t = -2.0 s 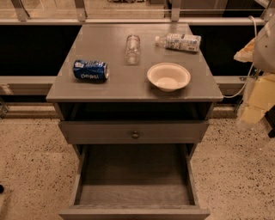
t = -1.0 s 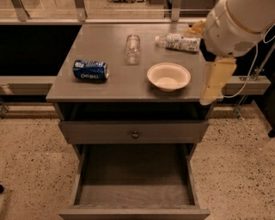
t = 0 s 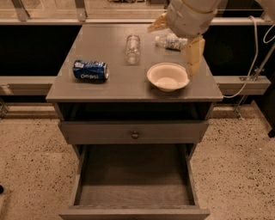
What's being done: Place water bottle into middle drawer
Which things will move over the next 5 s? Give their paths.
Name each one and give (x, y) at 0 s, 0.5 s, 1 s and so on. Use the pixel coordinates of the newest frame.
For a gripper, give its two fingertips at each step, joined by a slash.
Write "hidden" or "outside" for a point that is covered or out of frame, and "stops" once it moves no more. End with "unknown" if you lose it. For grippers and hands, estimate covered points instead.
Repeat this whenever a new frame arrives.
robot gripper with yellow fingers: (148, 30)/(190, 78) (143, 27)/(189, 71) (140, 24)/(190, 59) (138, 13)/(190, 46) (136, 9)/(190, 40) (131, 17)/(183, 42) (123, 24)/(172, 45) (115, 28)/(161, 46) (110, 33)/(154, 48) (112, 41)/(155, 54) (118, 48)/(151, 59)

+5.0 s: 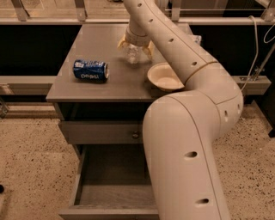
clear water bottle with red-striped label: (133, 49) (134, 47) (129, 41) (128, 22) (128, 22) (128, 31) (127, 40) (135, 70) (144, 87) (153, 104) (169, 121)
robot gripper with yellow fingers: (118, 48)/(151, 59) (124, 49)/(143, 57) (119, 43)/(137, 53) (118, 22)/(137, 39) (120, 24)/(140, 40) (123, 35)/(142, 49) (122, 46)/(144, 56) (136, 79)/(151, 83) (147, 99)/(159, 98) (159, 119)/(167, 113) (180, 137)/(185, 128)

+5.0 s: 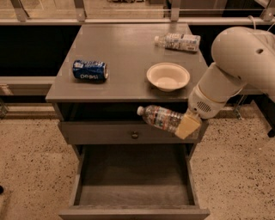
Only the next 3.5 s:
clear water bottle with red-striped label: (169, 121) (169, 126) (163, 138) (149, 156) (145, 165) (142, 175) (142, 179) (160, 186)
robot gripper with yellow fingers: (180, 137)/(185, 128) (180, 142)/(185, 132) (175, 154)/(180, 144) (160, 171)/(164, 160) (156, 179)/(159, 168) (153, 187)/(156, 176) (153, 191)/(156, 179) (152, 202)/(157, 169)

